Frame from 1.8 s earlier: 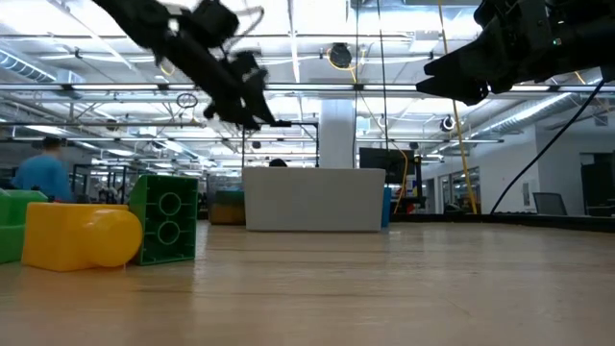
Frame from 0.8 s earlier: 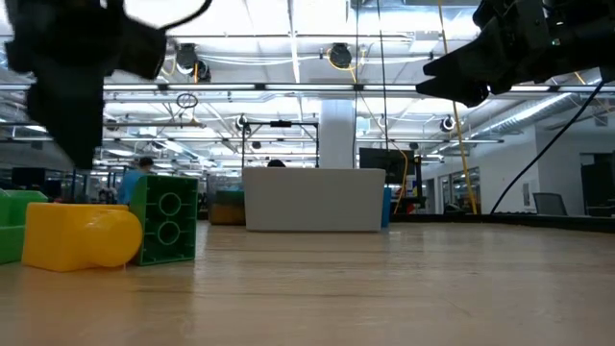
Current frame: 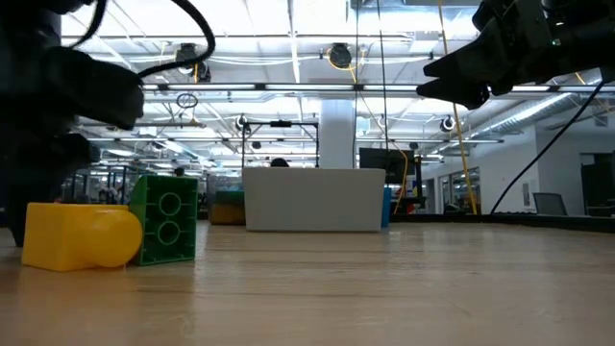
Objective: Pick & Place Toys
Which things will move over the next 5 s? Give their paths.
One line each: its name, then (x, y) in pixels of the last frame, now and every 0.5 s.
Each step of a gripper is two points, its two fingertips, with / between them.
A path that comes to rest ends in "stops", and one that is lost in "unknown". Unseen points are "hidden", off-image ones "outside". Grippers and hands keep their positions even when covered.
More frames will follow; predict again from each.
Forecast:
light green toy block: hidden hidden hidden hidden (175, 157) (254, 66) (260, 95) hidden hidden hidden hidden
robot's left gripper: (32, 248)/outside (30, 183)/outside outside (7, 247)/outside (132, 212)/(115, 217) (256, 61)/(259, 61) (253, 124)/(262, 124) (251, 189)/(266, 189) (257, 131)/(273, 125) (281, 86)/(288, 61) (235, 158)/(223, 129)

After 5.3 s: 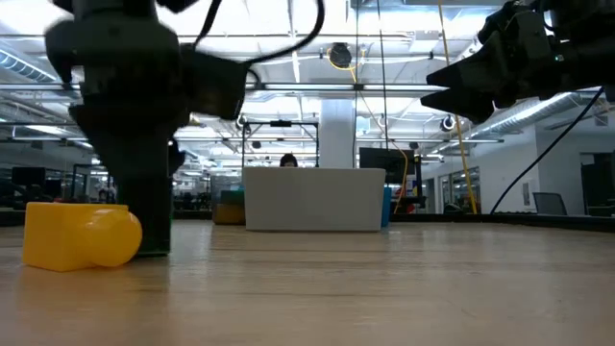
dark green toy block: (144, 216) (143, 215) (225, 52) (236, 24) hidden hidden hidden hidden hidden hidden hidden
yellow toy block: (80, 236) (75, 237) (74, 237) (74, 237) (74, 237) (74, 237) (74, 237) (74, 237) (74, 237) (100, 240) (74, 241)
clear plastic bin: (253, 199) (253, 199) (253, 199) (253, 199) (259, 199) (268, 200) (273, 200) stops
robot's left gripper: (166, 238)/(161, 229) (152, 252)/(150, 254) (254, 76)/(256, 65) (255, 23)/(261, 18) (256, 147)/(263, 146) (254, 198)/(262, 197) (260, 168)/(276, 163) (269, 76)/(281, 58) (215, 29)/outside (134, 204)/(70, 208) (146, 203)/(79, 204)

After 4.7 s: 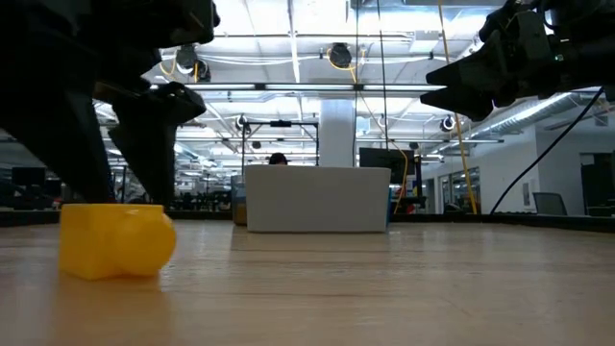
yellow toy block: (115, 241) (66, 240) (93, 239) (120, 239) (140, 238) (138, 239) (116, 241) (110, 241) (134, 240) (191, 238) (134, 244)
robot's left gripper: (142, 226)/(80, 236) (148, 179)/(73, 173) (137, 208)/(50, 210) (211, 190)/(171, 197) (160, 195)/(112, 190) (178, 200)/(131, 201) (175, 197)/(113, 197) (164, 189)/(90, 179) (191, 201)/(134, 202) (213, 243)/(182, 245) (192, 219)/(118, 203)
robot's right gripper: (428, 77)/(422, 96) (428, 77)/(422, 96) (428, 79)/(423, 97) (428, 79)/(423, 97) (428, 79)/(423, 97) (428, 79)/(423, 97) (428, 79)/(423, 97) (428, 79)/(423, 97) (429, 86)/(423, 101) (431, 122)/(435, 133) (432, 111)/(432, 126)

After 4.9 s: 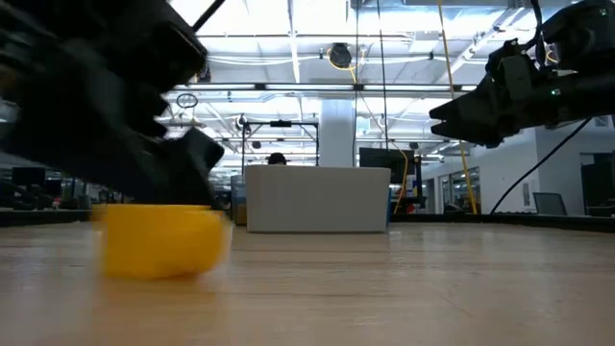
yellow toy block: (160, 241) (63, 253) (5, 259) (25, 257) (104, 218) (238, 130) hidden hidden hidden hidden hidden
robot's left gripper: (207, 226)/(150, 215) (194, 208)/(118, 208) (171, 147)/(66, 131) (77, 224)/outside (157, 238)/(107, 245) (286, 80)/(282, 78) (254, 154)/(261, 153) (252, 153)/(273, 148) (233, 100)/(226, 66) outside outside
robot's right gripper: (432, 114)/(433, 128) (431, 108)/(432, 123) (431, 108)/(432, 123) (431, 107)/(432, 122) (432, 104)/(431, 120) stops

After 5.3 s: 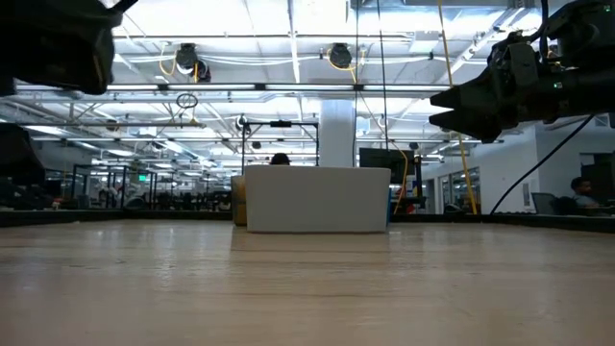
red toy block: hidden hidden (275, 73) (275, 141) hidden hidden hidden hidden hidden hidden hidden
robot's left gripper: outside (216, 136)/(205, 125) (285, 64)/(293, 62) (283, 163)/(292, 161) (249, 133)/(271, 125) (179, 101)/(187, 84) (157, 122)/(153, 105) (166, 113)/(156, 94) (168, 111)/(157, 103) stops
robot's right gripper: (432, 101)/(431, 118) (432, 100)/(431, 118) (433, 100)/(431, 117) (433, 96)/(430, 112) (430, 97)/(430, 111) (458, 79)/(455, 94) (466, 92)/(466, 103) (466, 101)/(466, 111) (465, 112)/(464, 120) (463, 81)/(463, 99) (463, 81)/(463, 99)

